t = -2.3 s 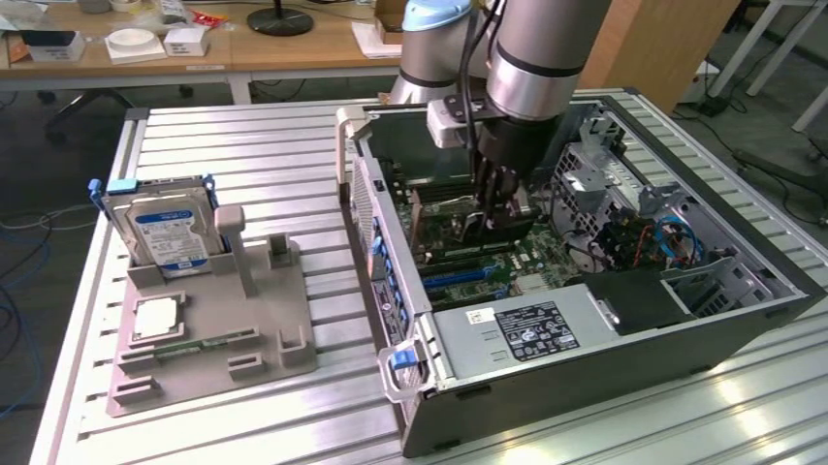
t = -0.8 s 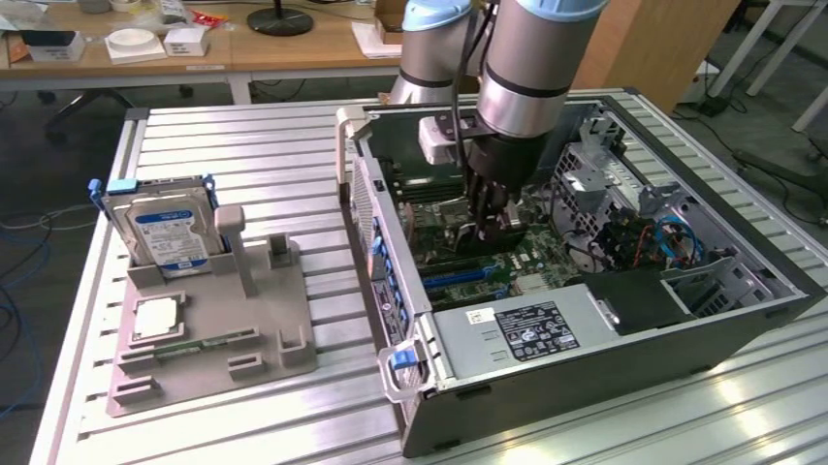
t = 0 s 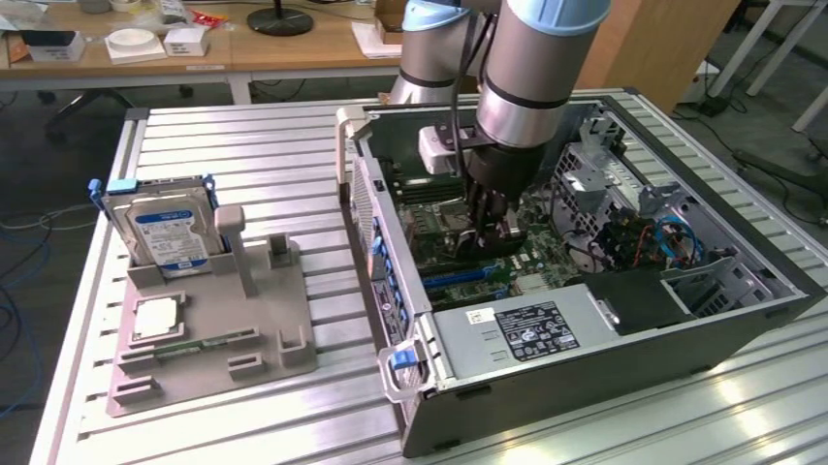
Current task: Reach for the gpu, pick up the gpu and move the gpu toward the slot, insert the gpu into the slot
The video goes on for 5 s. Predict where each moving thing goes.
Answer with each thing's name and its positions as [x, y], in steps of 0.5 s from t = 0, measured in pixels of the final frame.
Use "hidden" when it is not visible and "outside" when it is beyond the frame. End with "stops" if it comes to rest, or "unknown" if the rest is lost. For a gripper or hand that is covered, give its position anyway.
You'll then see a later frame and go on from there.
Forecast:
graphics card: [463, 243] [462, 246] [459, 249] [459, 250] [459, 252] stops

